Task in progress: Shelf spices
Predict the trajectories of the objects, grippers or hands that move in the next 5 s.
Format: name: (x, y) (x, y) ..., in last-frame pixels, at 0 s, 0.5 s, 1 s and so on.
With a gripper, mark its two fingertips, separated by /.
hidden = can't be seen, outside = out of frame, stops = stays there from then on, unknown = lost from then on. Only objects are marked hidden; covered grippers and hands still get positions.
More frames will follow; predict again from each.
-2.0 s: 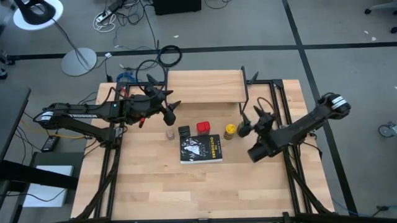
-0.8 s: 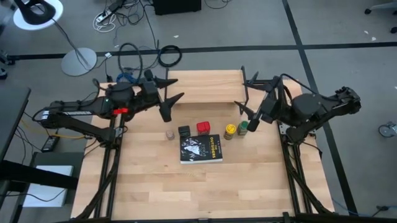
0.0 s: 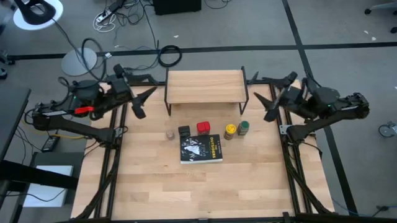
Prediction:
small pink spice jar: (170, 134) (170, 134) (170, 134) (170, 134) (170, 134) (170, 134) (170, 134) (173, 119) (177, 100) (179, 81) hidden
robot's left gripper: (150, 75)/(156, 86) (144, 90)/(148, 100) (168, 115)/(171, 125) (173, 123)/(177, 133) (166, 127)/(170, 137) (170, 130)/(174, 139) (171, 132)/(174, 138) (173, 122)/(176, 129) (180, 96)/(183, 103) (179, 79)/(181, 85) (180, 72)/(184, 77)
robot's right gripper: (255, 92)/(263, 78) (261, 101)/(267, 89) (248, 112)/(253, 100) (245, 116)/(248, 104) stops

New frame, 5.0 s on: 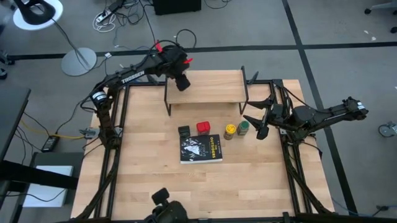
robot's left gripper: (180, 72)/(184, 77) (177, 72)/(181, 77) (174, 73)/(178, 78) (172, 74)/(179, 83) (172, 67)/(179, 76) (172, 69)/(177, 76) (172, 70)/(178, 78) (174, 72)/(178, 78) (174, 72)/(176, 78) (174, 72)/(176, 78) (176, 68)/(179, 76)

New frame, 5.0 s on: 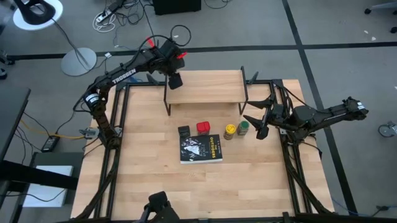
robot's left gripper: (176, 68)/(179, 76) (180, 69)/(183, 77) (184, 77)/(184, 77) (177, 81)/(177, 81) (174, 77)/(174, 77) (171, 77)/(171, 77) (180, 79)/(180, 79) (179, 81)/(179, 81) (175, 80)/(175, 80) (176, 83)/(176, 83) (174, 49)/(174, 49)

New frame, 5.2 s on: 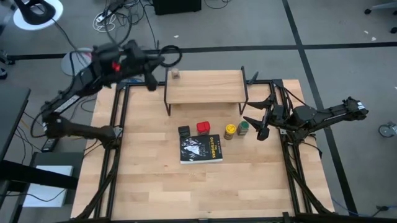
robot's left gripper: (164, 57)/(164, 57) (172, 100)/(172, 100) (182, 124)/(182, 124) (186, 126)/(186, 126) (171, 120)/(171, 120) (155, 121)/(155, 121) (159, 118)/(160, 121) (158, 111)/(161, 117) (158, 112)/(162, 117) (169, 115)/(172, 121) (182, 119)/(185, 125)
robot's right gripper: (244, 116)/(247, 103) (244, 117)/(247, 104) (239, 119)/(242, 106) (237, 118)/(239, 103) (239, 123)/(239, 107) (246, 122)/(247, 106) (258, 116)/(260, 101) (269, 115)/(270, 99) (268, 114)/(269, 99) (267, 116)/(269, 101) (272, 112)/(275, 96)

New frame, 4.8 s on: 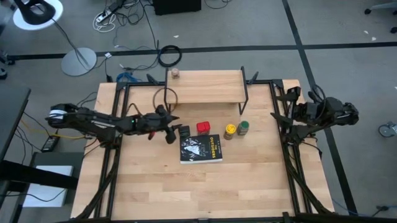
black spice tin: (184, 132) (184, 132) (184, 132) (184, 132) (185, 132) (188, 131) (191, 106) (191, 81) (195, 74) (191, 73) (189, 72)
robot's left gripper: (180, 118)/(182, 124) (181, 122)/(183, 129) (182, 122)/(184, 132) (180, 125)/(182, 134) (182, 126)/(184, 135) (183, 128)/(184, 133) (189, 106)/(190, 112) (186, 74)/(188, 79) (192, 69)/(194, 74) (186, 67)/(188, 71) (186, 69)/(187, 73)
robot's right gripper: (271, 113)/(273, 97) (273, 110)/(276, 94) (274, 106)/(278, 91) (273, 104)/(278, 89) (274, 104)/(279, 89) (275, 104)/(279, 88) (275, 104)/(280, 89) (277, 105)/(281, 90) stops

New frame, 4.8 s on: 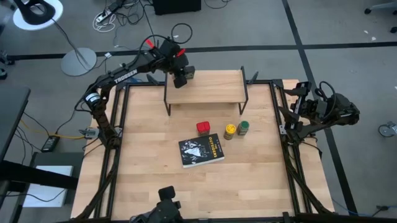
robot's left gripper: (186, 69)/(187, 73) (185, 67)/(187, 75) (187, 65)/(190, 72) (190, 63)/(192, 70) (190, 64)/(192, 72) (190, 67)/(192, 75) (196, 61)/(198, 70) (194, 71)/(194, 72) (187, 78)/(187, 78) (184, 74)/(184, 74) (183, 73)/(183, 73)

